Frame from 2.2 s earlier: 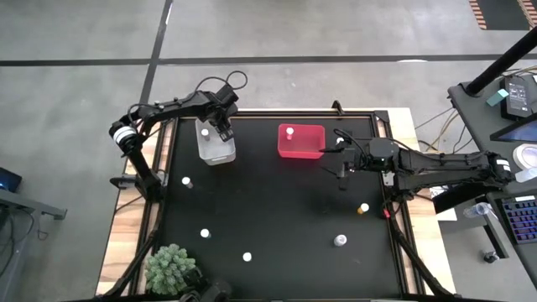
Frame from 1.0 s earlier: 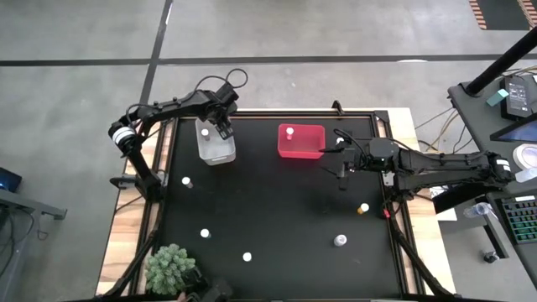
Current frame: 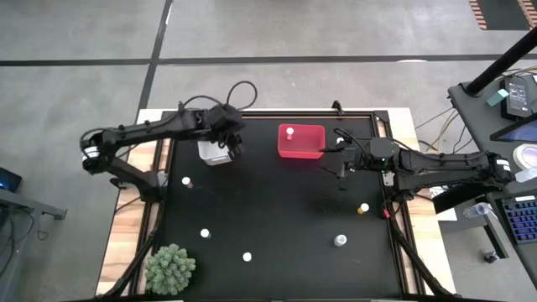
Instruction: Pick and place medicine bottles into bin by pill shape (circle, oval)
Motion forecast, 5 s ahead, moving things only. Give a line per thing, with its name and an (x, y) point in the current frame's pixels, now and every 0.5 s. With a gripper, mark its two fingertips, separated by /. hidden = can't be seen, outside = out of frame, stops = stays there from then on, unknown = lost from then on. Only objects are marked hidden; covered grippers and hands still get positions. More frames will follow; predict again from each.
left gripper: (232, 130)/(237, 147) (253, 150)/(252, 168) (259, 161)/(255, 177) (252, 168)/(248, 185) (244, 163)/(240, 181) (238, 148)/(240, 166) (242, 129)/(243, 142) (241, 123)/(243, 136) stops
right gripper: (319, 150)/(321, 167) (318, 149)/(319, 165) (315, 153)/(313, 166) (309, 162)/(307, 174) (308, 159)/(305, 172) (323, 145)/(320, 159) (337, 139)/(331, 153) (341, 138)/(334, 153) stops

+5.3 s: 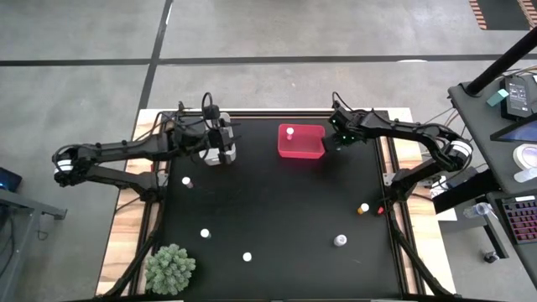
dark bottle with white cap: (339, 143) hidden hidden hidden hidden hidden hidden (312, 143) stops
left gripper: (241, 124)/(243, 137) (241, 124)/(243, 137) (241, 125)/(243, 138) (241, 125)/(243, 138) (241, 125)/(243, 138) (241, 125)/(243, 138) (241, 125)/(243, 138) (241, 127)/(243, 140) (246, 137)/(247, 148) (252, 148)/(253, 158) (268, 149)/(269, 159)
right gripper: (340, 142)/(337, 148) (343, 135)/(340, 141) (332, 130)/(330, 137) (325, 135)/(322, 142) (317, 140)/(314, 147) (314, 142)/(311, 148) (315, 139)/(310, 151) (317, 138)/(312, 154) (317, 142)/(314, 157) (318, 148)/(316, 160) (327, 154)/(327, 164)

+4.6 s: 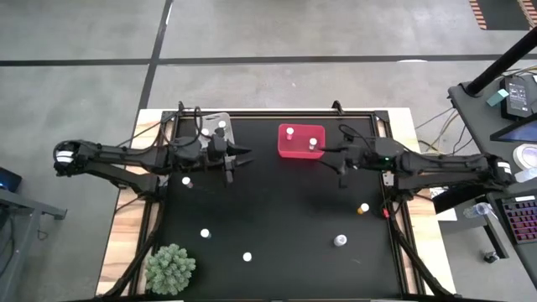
left gripper: (253, 150)/(254, 160) (273, 148)/(274, 159) (249, 151)/(247, 167) (218, 163)/(214, 180) (197, 172)/(193, 188) (191, 174)/(188, 190) (190, 177)/(187, 189) (190, 180)/(188, 186) (192, 178)/(191, 185) (207, 169)/(205, 176) (217, 151)/(218, 157)
right gripper: (318, 149)/(316, 160) (328, 155)/(328, 165) (346, 152)/(347, 162) (354, 150)/(355, 161) stops

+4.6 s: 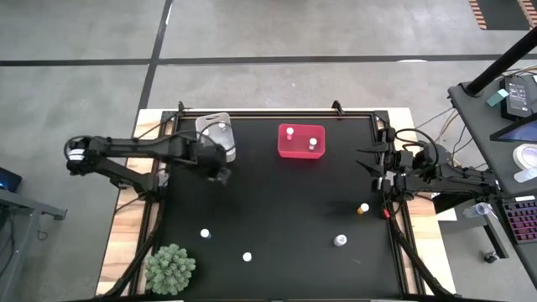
left gripper: (211, 166)/(210, 173) (219, 148)/(221, 154) (221, 136)/(225, 142) (221, 137)/(225, 143) (222, 140)/(226, 146) (219, 138)/(227, 148) (226, 135)/(234, 148) (239, 133)/(244, 145) (250, 135)/(252, 147) (255, 138)/(255, 154) (253, 134)/(253, 152)
right gripper: (355, 150)/(355, 160) (355, 150)/(355, 160) (355, 150)/(355, 160) (355, 150)/(355, 160) (355, 150)/(355, 159) (355, 150)/(355, 159) (355, 150)/(355, 159) (355, 150)/(356, 159) (352, 154)/(353, 162) (344, 164)/(345, 169) (357, 179)/(361, 192)

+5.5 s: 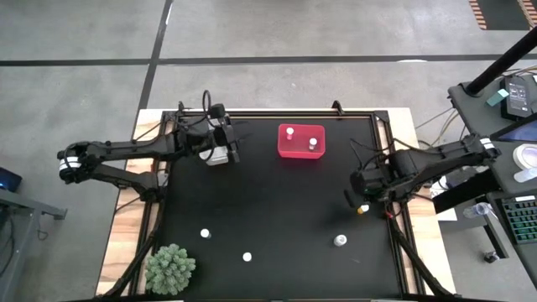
orange bottle with white cap: (363, 208) (363, 208) (363, 208) (363, 208) (363, 208) hidden hidden hidden hidden hidden (304, 139)
right gripper: (357, 195)/(366, 208) (357, 199)/(366, 212) (357, 202)/(366, 214) (358, 204)/(365, 214) (357, 205)/(361, 211) (348, 198)/(352, 204) (336, 186)/(339, 192) (316, 159)/(316, 166) (308, 136)/(305, 143) (306, 132)/(303, 138) (305, 138)/(301, 143)

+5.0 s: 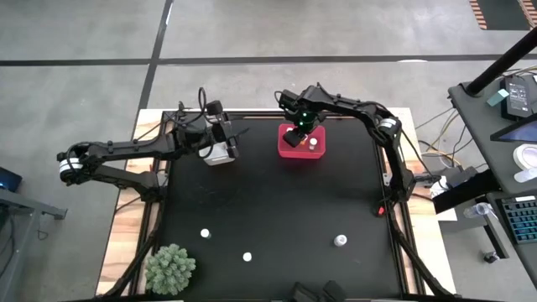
left gripper: (245, 117)/(250, 128) (245, 117)/(250, 128) (245, 117)/(250, 128) (245, 117)/(250, 128) (245, 117)/(250, 128) (247, 125)/(251, 138) (250, 140)/(254, 154) (254, 155)/(256, 170) (257, 163)/(258, 177) stops
right gripper: (305, 138)/(301, 143) (301, 140)/(298, 146) (298, 141)/(295, 147) (299, 138)/(292, 149) (301, 133)/(294, 148) (304, 143)/(300, 158) (307, 164)/(307, 178) (311, 185)/(315, 197) (326, 212)/(331, 223) (351, 222)/(352, 236) (347, 230)/(348, 248)

